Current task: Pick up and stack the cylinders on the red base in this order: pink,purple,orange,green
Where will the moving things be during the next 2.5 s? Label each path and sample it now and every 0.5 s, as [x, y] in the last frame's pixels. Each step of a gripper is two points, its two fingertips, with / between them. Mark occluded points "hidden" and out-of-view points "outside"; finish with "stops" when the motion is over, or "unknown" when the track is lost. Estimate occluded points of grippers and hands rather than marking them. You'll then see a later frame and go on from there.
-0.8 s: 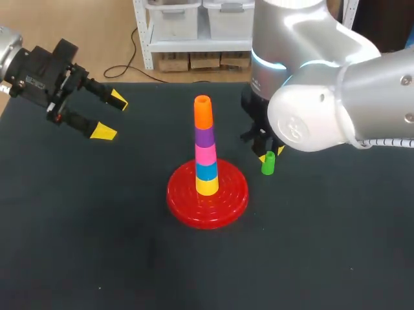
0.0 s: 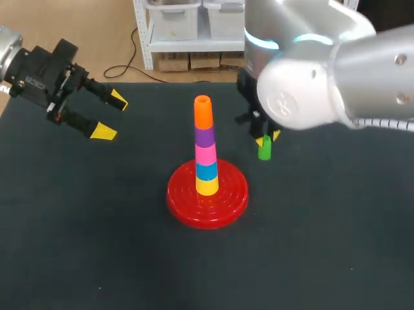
green cylinder: [265, 148] [256, 103] [242, 72] [228, 79] [213, 85] [202, 90]
robot's right gripper: [262, 144]/[271, 140] [253, 97]/[263, 93] [238, 65]/[250, 59] [210, 77]/[220, 70] [200, 83]/[211, 75] [197, 85]/[207, 77]

